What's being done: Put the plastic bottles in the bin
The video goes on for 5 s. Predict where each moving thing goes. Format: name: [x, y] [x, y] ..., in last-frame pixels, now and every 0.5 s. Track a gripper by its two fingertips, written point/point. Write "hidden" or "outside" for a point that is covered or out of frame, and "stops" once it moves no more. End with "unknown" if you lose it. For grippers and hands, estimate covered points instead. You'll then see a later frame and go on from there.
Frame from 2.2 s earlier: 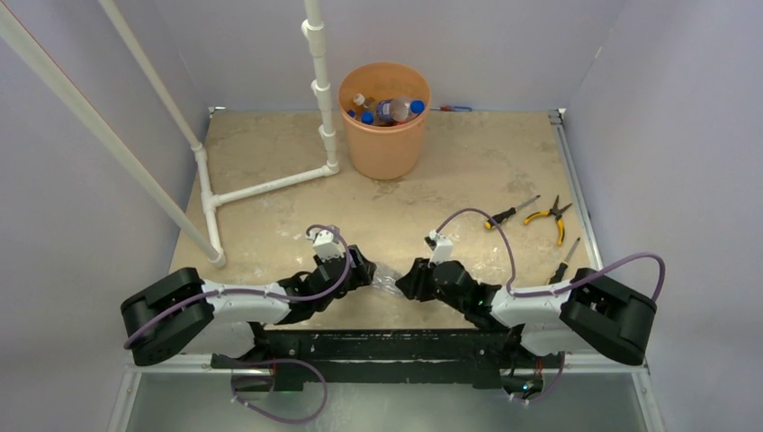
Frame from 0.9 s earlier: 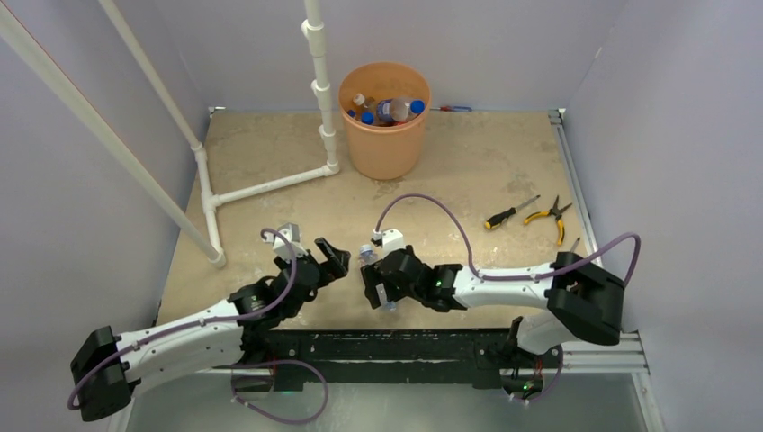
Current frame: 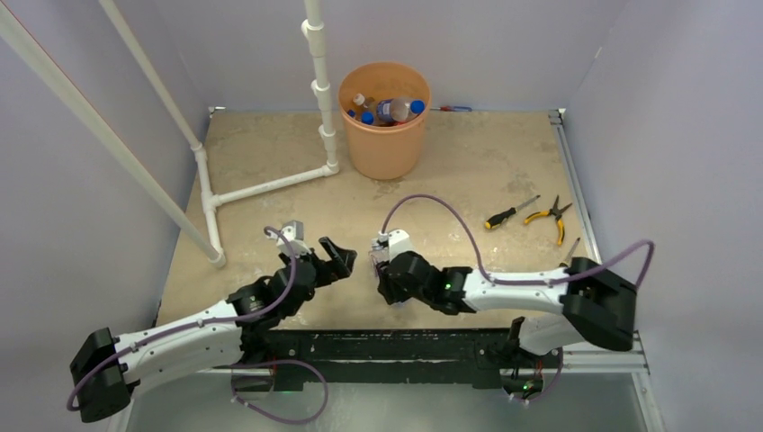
clear bottle with white cap: [387, 274] [397, 244] [400, 242] [402, 241] [402, 241] [402, 241] [404, 241] [405, 240] [407, 238] [409, 235] [411, 234]
robot's left gripper: [325, 259]/[353, 251] [354, 217]/[381, 229] [394, 213]/[419, 230] [394, 209]/[419, 225] [395, 200]/[419, 214] [401, 207]/[416, 216] [406, 210]/[414, 216] [394, 208]/[402, 213] [367, 194]/[399, 203] [380, 207]/[413, 219] [400, 212]/[428, 226]
robot's right gripper: [381, 287]/[394, 279] [390, 270]/[401, 260] [393, 267]/[404, 256] [394, 268]/[405, 257] [394, 270]/[405, 258] [395, 270]/[406, 259] [396, 269]/[407, 258] [397, 271]/[407, 259] [401, 266]/[413, 256] stops

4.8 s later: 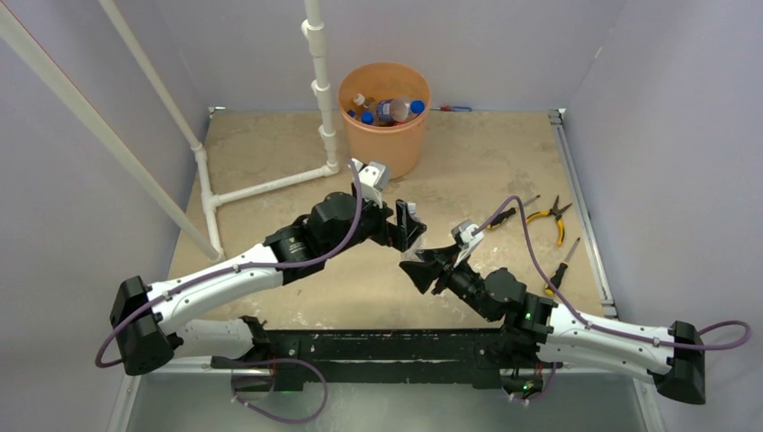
clear bottle with white cap: [411, 234] [411, 234] [411, 234] [405, 209] [397, 155] [402, 113] [396, 74] [394, 76] [392, 77] hidden hidden
robot's left gripper: [395, 211]/[424, 226] [402, 212]/[424, 222] [406, 211]/[421, 218] [399, 193]/[415, 200] [384, 113]/[405, 122] [408, 88]/[425, 97] [386, 34]/[406, 41] [396, 45]/[411, 53] [385, 47]/[400, 54] [393, 55]/[409, 62] [394, 42]/[412, 49]
robot's right gripper: [402, 261]/[415, 251] [402, 261]/[415, 251] [403, 260]/[416, 250] [397, 267]/[420, 246] [411, 263]/[430, 240] [411, 273]/[428, 253] [412, 277]/[429, 256] stops

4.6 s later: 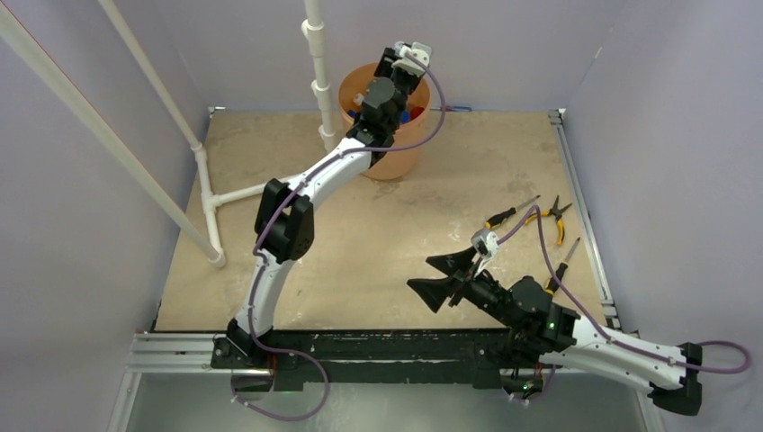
robot's left gripper: [394, 49]/[411, 56] [397, 39]/[415, 46] [399, 54]/[416, 62] [391, 54]/[421, 68] [387, 37]/[425, 52] [390, 25]/[437, 42] [383, 74]/[416, 84] [387, 99]/[399, 102] [394, 98]/[408, 102] [377, 87]/[417, 102] [398, 117]/[425, 138]

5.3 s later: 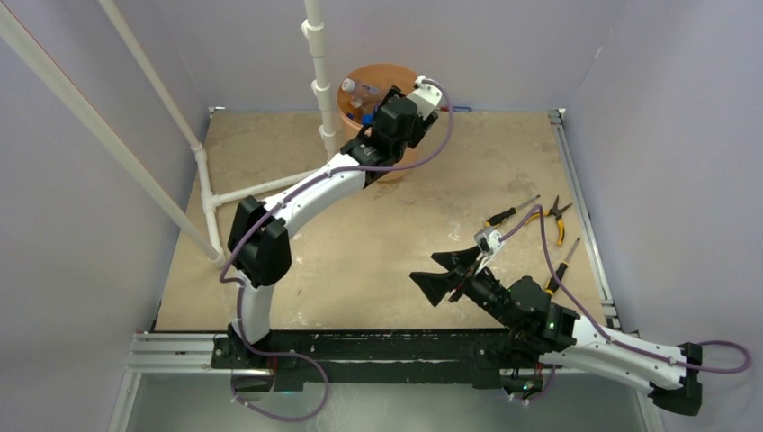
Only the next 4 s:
robot's left gripper: [392, 108]/[413, 122] [391, 83]/[411, 92] [351, 92]/[394, 102] [299, 175]/[340, 172] [259, 195]/[298, 186] [241, 209]/[277, 200] [249, 211]/[282, 206] [246, 207]/[280, 201] [242, 208]/[276, 200]
robot's right gripper: [411, 273]/[431, 254] [411, 272]/[431, 254] [409, 267]/[431, 248] [419, 208]/[446, 204] [416, 169]/[451, 174] [444, 159]/[476, 171] [490, 164]/[524, 179] [499, 180]/[532, 192] [493, 180]/[528, 184]

